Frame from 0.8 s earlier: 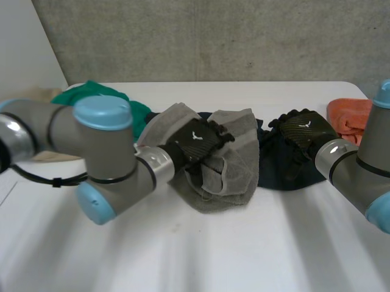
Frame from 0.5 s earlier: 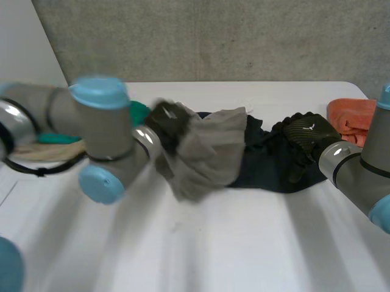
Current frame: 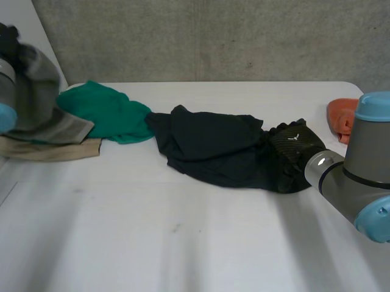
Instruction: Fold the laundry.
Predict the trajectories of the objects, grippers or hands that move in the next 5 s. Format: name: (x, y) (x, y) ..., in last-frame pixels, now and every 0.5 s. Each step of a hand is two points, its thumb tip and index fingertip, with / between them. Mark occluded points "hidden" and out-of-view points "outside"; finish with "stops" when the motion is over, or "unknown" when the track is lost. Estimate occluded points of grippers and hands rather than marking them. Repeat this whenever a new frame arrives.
gray towel: (38, 103) (54, 116) stops
dark navy shorts: (235, 151) (235, 151) (240, 144) (247, 150) (235, 159) (231, 151) (241, 153) (247, 169) (247, 166) (242, 154) (220, 150)
left robot hand: (22, 68)/(19, 50) (150, 123)/(172, 85) (181, 124)/(197, 98) (163, 105)/(173, 86) (141, 113)/(160, 75) (143, 124)/(160, 91) (177, 165)/(188, 122) (155, 165)/(172, 108) (149, 218)/(170, 172) (167, 206)/(185, 177) (137, 124)/(148, 102)
right robot hand: (283, 189)/(264, 136) (296, 178)/(271, 129) (298, 155)/(283, 122) (305, 98)/(294, 79) (299, 142)/(286, 117) (310, 149)/(296, 119) (318, 116)/(309, 76) (331, 143)/(314, 92) (295, 215)/(275, 190) (310, 159)/(295, 138) (309, 130)/(290, 112)

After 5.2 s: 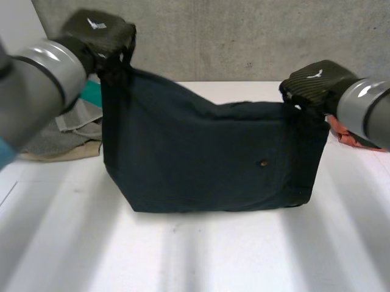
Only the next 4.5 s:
dark navy shorts: (210, 149) (210, 58) (209, 141) (216, 187) (218, 196) (215, 196) (214, 193) (219, 187) (227, 192) (235, 198)
left robot hand: (120, 84)/(129, 64) outside (140, 170)/(153, 143) (143, 188)/(167, 136) (158, 167)/(179, 138) (157, 152)/(173, 127) (157, 175)/(172, 149) (163, 252)/(183, 223) (158, 240)/(180, 212) (152, 213)/(174, 185)
right robot hand: (307, 122)/(286, 105) outside (276, 180)/(261, 157) (305, 238)/(279, 213) (309, 243)/(280, 218) (305, 242)/(279, 215) (307, 230)/(284, 204) (318, 201)/(300, 178) (323, 210)/(302, 189) (326, 225)/(301, 204)

